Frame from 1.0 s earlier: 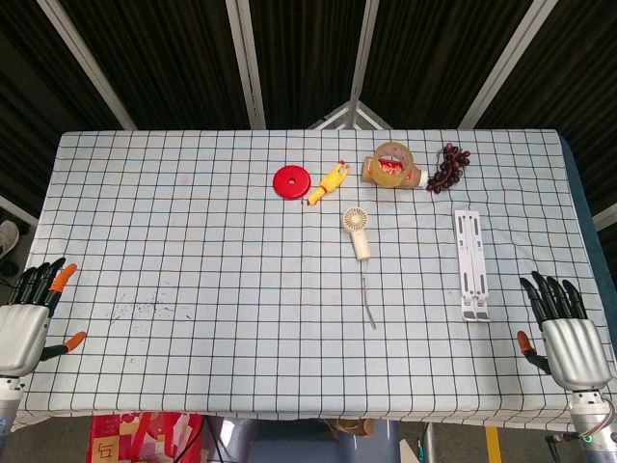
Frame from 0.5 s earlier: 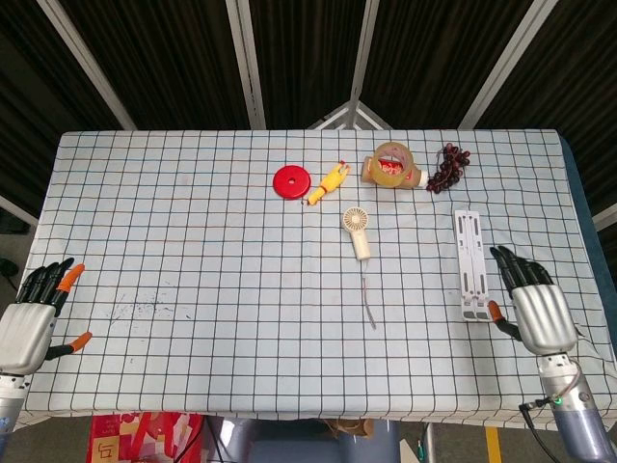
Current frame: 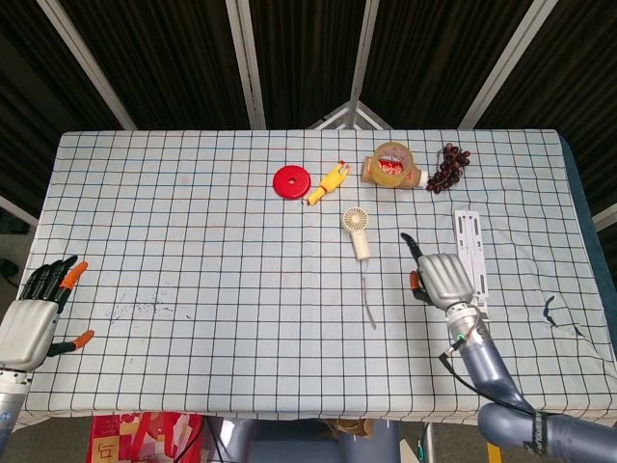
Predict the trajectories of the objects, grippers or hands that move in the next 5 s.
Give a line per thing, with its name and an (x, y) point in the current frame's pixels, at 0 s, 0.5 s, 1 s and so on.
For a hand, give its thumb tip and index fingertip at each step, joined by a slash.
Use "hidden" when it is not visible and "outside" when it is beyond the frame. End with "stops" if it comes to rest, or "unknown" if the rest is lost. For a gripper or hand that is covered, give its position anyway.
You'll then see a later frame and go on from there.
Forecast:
right robot hand: (414, 273)/(403, 233) (384, 267)/(375, 232) (373, 266)/(365, 232) (371, 265)/(363, 232) (369, 265)/(362, 232) (368, 267)/(361, 233) (366, 264)/(359, 232) (367, 265)/(359, 232) (366, 268)/(358, 234) (369, 264)/(362, 229) (375, 247)/(366, 208)

